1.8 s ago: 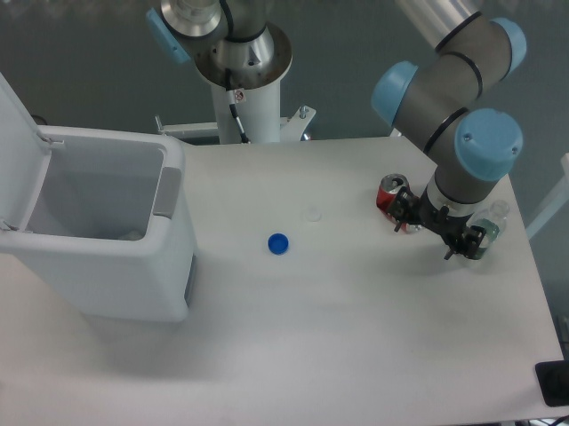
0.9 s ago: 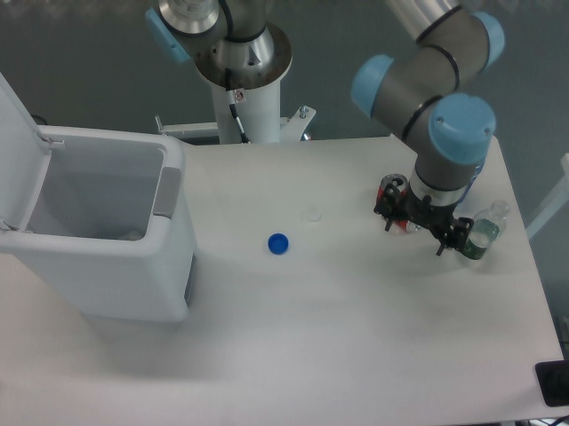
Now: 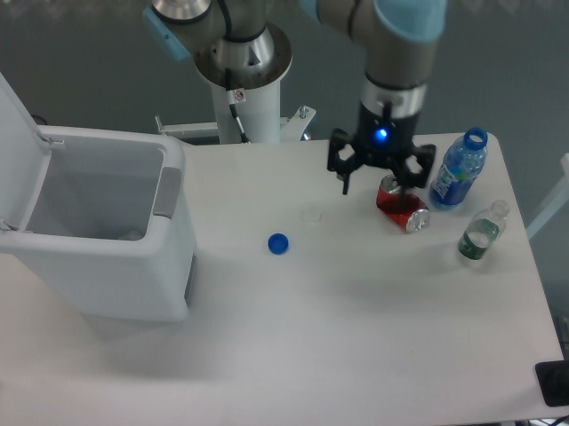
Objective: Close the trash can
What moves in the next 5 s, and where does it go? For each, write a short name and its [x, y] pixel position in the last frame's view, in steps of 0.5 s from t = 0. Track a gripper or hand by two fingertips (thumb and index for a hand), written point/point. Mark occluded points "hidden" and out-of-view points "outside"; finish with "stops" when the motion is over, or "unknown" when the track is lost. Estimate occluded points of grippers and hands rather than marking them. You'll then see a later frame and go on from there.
gripper: [400, 200]/[347, 190] [318, 169]/[303, 167] [244, 147]/[242, 147] [161, 119]/[160, 119] [94, 88]/[93, 87] [13, 69]/[13, 68] outside outside outside outside outside

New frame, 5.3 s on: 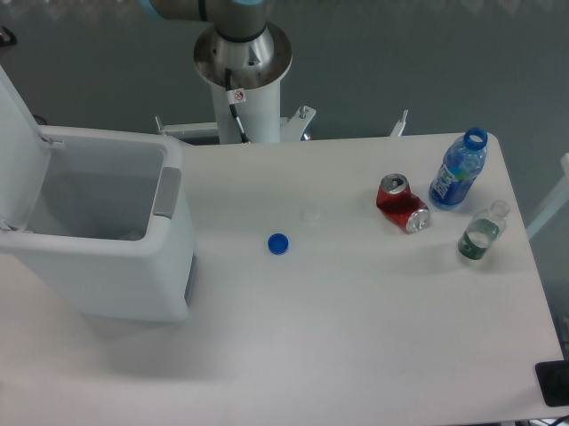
white trash can lid: [13, 153] [14, 151] [16, 149] [18, 148] [20, 148] [25, 151] [31, 155] [40, 159] [54, 166] [62, 171] [70, 175]
gripper: outside outside outside outside outside [2, 114]/[2, 114] [20, 121]/[20, 121] [46, 131]/[46, 131] [75, 146]/[75, 146] [94, 157]/[94, 157] [115, 167]/[115, 167]

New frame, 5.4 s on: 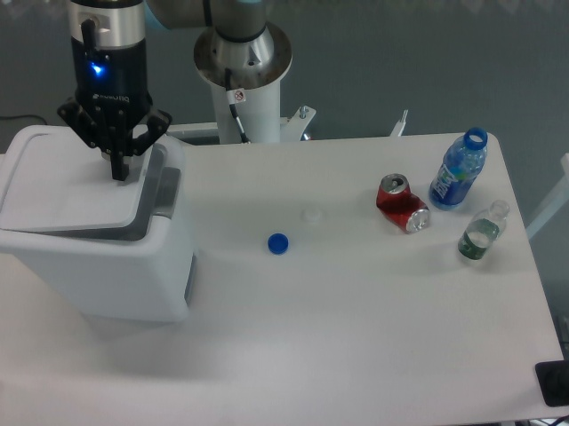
black smartphone: hidden hidden hidden hidden hidden hidden hidden hidden hidden [52, 411] [61, 395]
human hand: outside outside outside outside outside outside outside outside outside [66, 424]/[82, 420] [71, 403]/[89, 391]
gripper: [122, 178]/[122, 178] [127, 185]/[127, 185] [133, 188]/[133, 188] [137, 189]/[137, 189] [138, 191]/[138, 191] [142, 195]/[142, 195] [149, 191]/[140, 190] [235, 190]/[178, 184] [349, 194]/[285, 197] [438, 220]/[380, 219] [488, 245]/[436, 230]

